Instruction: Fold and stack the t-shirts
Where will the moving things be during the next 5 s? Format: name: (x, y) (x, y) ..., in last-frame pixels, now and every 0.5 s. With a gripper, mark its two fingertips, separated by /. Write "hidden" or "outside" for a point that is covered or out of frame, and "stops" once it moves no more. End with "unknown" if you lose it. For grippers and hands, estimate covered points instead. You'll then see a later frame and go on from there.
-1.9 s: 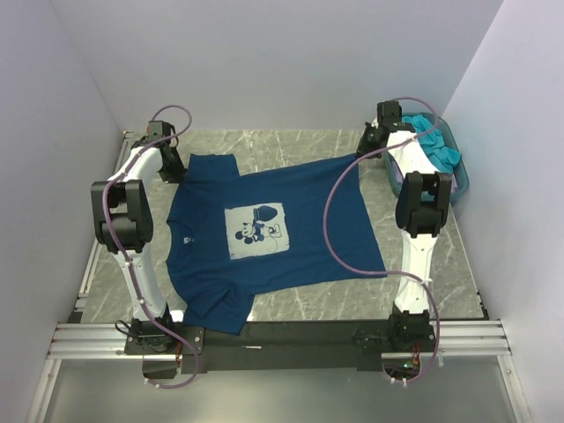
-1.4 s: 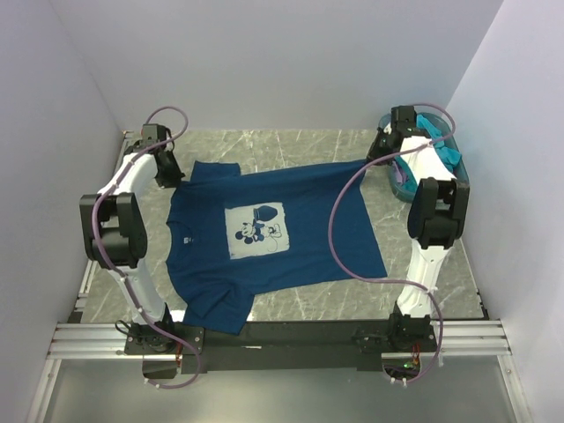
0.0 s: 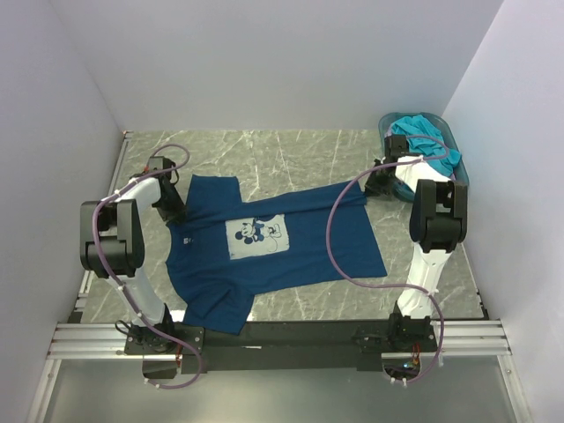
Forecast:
robot's left gripper: (181, 222)/(183, 221) (164, 216)/(183, 204) (172, 225)/(181, 217) (178, 210)/(185, 203) (167, 182)/(183, 171) (184, 177)/(191, 173) (189, 175)/(197, 172) (199, 176)/(199, 176) (201, 185)/(201, 185) (207, 230)/(207, 230) (208, 253)/(208, 253)
robot's right gripper: (366, 195)/(366, 195) (364, 182)/(373, 186) (334, 188)/(340, 190) (343, 180)/(348, 183) (333, 171)/(343, 176) (292, 212)/(306, 213) (287, 229)/(300, 228) (286, 229)/(299, 228) stops

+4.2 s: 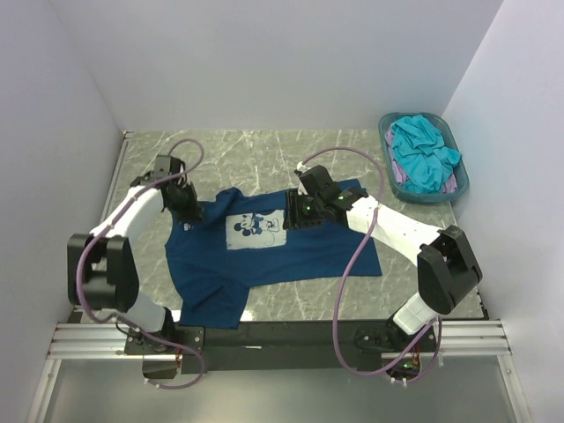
robot's left gripper: (205, 221)/(205, 221) (208, 242)/(208, 242) (209, 260)/(209, 260) (209, 267)/(209, 267) (201, 272)/(216, 263) (187, 260)/(208, 246) (174, 248)/(196, 234) (172, 250)/(193, 236) (173, 248)/(194, 235) (177, 246)/(197, 233) (182, 241)/(201, 227)
robot's right gripper: (284, 227)/(297, 226) (283, 228)/(296, 226) (284, 226)/(297, 224) (263, 225)/(273, 221) (234, 235)/(242, 229) (226, 234)/(233, 228) (229, 236)/(229, 236) (240, 248)/(240, 248) (249, 253)/(249, 253) (252, 254)/(255, 249) (280, 221)/(287, 217)

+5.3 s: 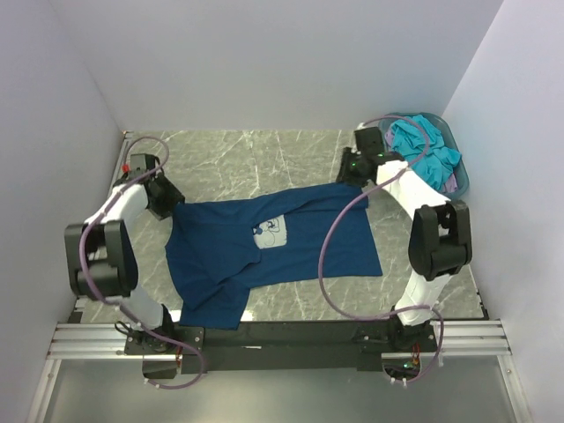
navy Mickey Mouse t-shirt: (265, 247) (265, 247) (265, 247) (265, 247) (265, 247) (265, 247) (263, 245) (258, 242) (258, 242) (258, 242) (259, 235)
robot's left gripper: (173, 214)/(184, 203) (176, 212)/(185, 204) (168, 218)/(185, 208) (167, 218)/(184, 207) (167, 217)/(184, 207) (173, 209)/(183, 201) (179, 203)/(181, 201) (178, 195)/(179, 194) stops
robot's right gripper: (336, 181)/(345, 183) (330, 185)/(336, 186) (316, 191)/(322, 191) (315, 209)/(322, 208) (326, 209)/(333, 210) (347, 184)/(353, 187) (347, 182)/(351, 185) (350, 176)/(354, 179) (357, 184)/(363, 186) (351, 188)/(354, 189) (362, 177)/(362, 177)

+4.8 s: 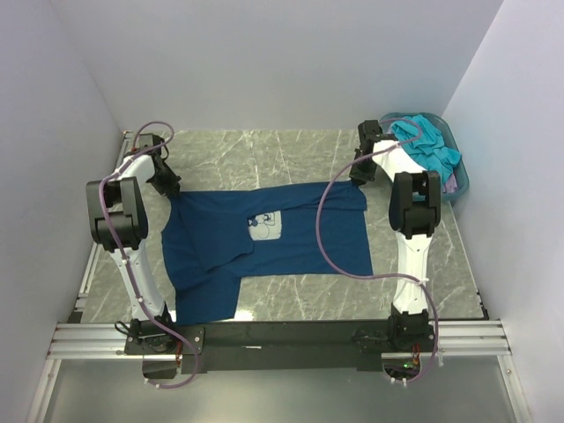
navy Mickey Mouse t-shirt: (258, 241) (260, 227) stops
robot's left gripper: (177, 194)/(178, 194) (177, 186)/(178, 186) (166, 188)/(183, 174) (167, 212)/(185, 199) (170, 224)/(188, 212) (171, 223)/(188, 211) (171, 223)/(188, 211) (171, 223)/(188, 211) (171, 223)/(188, 211) (173, 222)/(188, 212) (182, 215)/(189, 210)
robot's right gripper: (356, 185)/(356, 185) (362, 169)/(362, 169) (357, 170)/(365, 172) (347, 184)/(351, 185) (355, 177)/(359, 179) (355, 181)/(357, 182) (355, 182)/(360, 184) (358, 184)/(358, 184) (359, 182)/(359, 182) stops

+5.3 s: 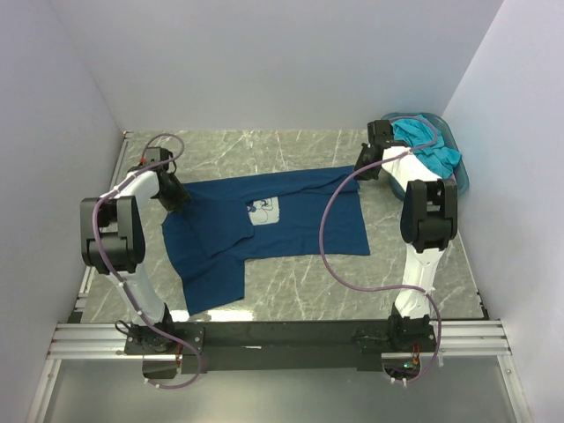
robot's left gripper: (182, 211)/(189, 205) (181, 211)/(187, 206) (180, 209)/(180, 209) (174, 208)/(174, 208) (174, 205)/(174, 205) (175, 207)/(175, 207) (175, 207)/(175, 207) (175, 207)/(175, 207) (173, 205)/(173, 205) (166, 179)/(166, 179) (169, 169)/(169, 169)
robot's right gripper: (357, 178)/(357, 178) (357, 179)/(357, 179) (361, 180)/(361, 180) (363, 184)/(363, 184) (358, 184)/(360, 185) (355, 185)/(362, 188) (356, 189)/(362, 192) (357, 189)/(357, 189) (359, 184)/(359, 184) (359, 163)/(359, 163) (356, 145)/(356, 145)

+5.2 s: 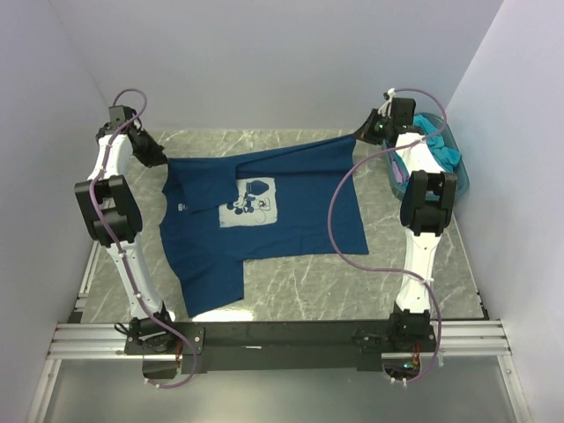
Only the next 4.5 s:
robot's left gripper: (169, 161)/(169, 161) (165, 150)/(165, 150) (165, 163)/(165, 163) (163, 178)/(163, 178) (165, 193)/(165, 193) (168, 197)/(168, 197) (162, 163)/(162, 163) (163, 170)/(172, 159) (180, 177)/(187, 172) (188, 195)/(193, 191)
robot's right gripper: (353, 136)/(353, 136) (350, 123)/(350, 123) (349, 148)/(349, 148) (352, 156)/(352, 156) (352, 172)/(352, 172) (353, 179)/(353, 179) (352, 147)/(352, 147) (346, 138)/(346, 138) stops

